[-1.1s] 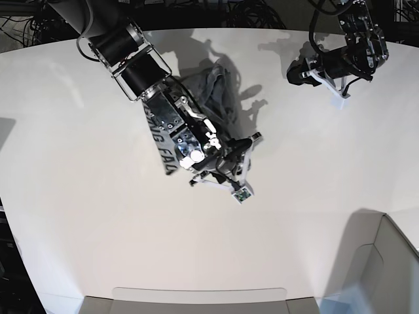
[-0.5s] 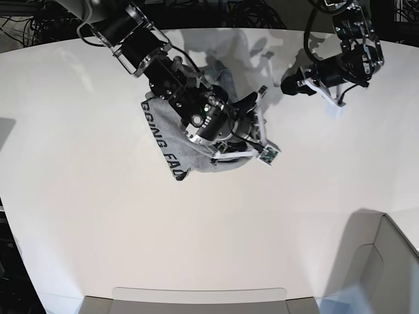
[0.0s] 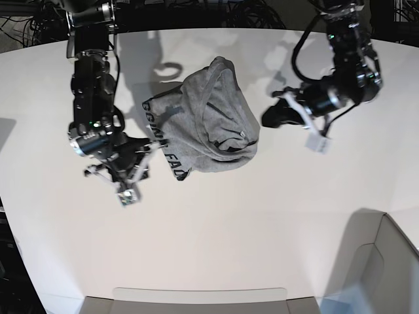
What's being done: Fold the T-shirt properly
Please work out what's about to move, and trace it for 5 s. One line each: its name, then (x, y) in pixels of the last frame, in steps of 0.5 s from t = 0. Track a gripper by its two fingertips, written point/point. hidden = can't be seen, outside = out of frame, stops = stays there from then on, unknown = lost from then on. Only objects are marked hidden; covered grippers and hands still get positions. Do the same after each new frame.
grey T-shirt with black lettering: (203, 124) (203, 124) (208, 145) (208, 148) (208, 148) (215, 166) (215, 167) (244, 174) (299, 185) (325, 178) (325, 164)
robot's left gripper: (265, 118)/(265, 118) (208, 84)/(208, 84) (240, 122)/(239, 122) (241, 156)/(241, 156) (185, 91)/(185, 91) (257, 130)/(257, 130) (214, 169)/(214, 169) (209, 154)/(209, 154) (291, 157)/(291, 157) (321, 154)/(321, 154) (318, 177)/(318, 177)
robot's right gripper: (155, 176)/(152, 177) (128, 132)/(125, 133) (200, 79)/(199, 81) (127, 126)/(126, 127) (125, 177)/(125, 177) (171, 127)/(170, 127) (108, 113)/(107, 113) (84, 94)/(84, 94) (87, 96)/(86, 97) (90, 96)/(89, 96) (90, 100)/(89, 101)

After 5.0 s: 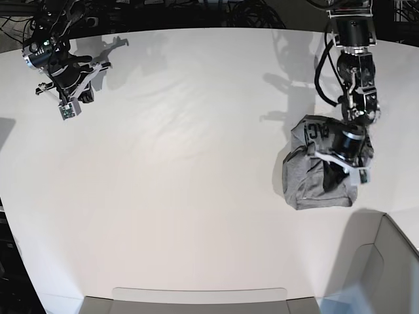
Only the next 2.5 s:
robot's left gripper: (319, 182)/(319, 182) (337, 136)/(337, 136) (340, 57)/(340, 57) (330, 19)/(329, 19) outside outside
robot's right gripper: (90, 101)/(89, 101) (96, 100)/(95, 100) (130, 51)/(129, 51) (142, 1)/(141, 2) outside outside

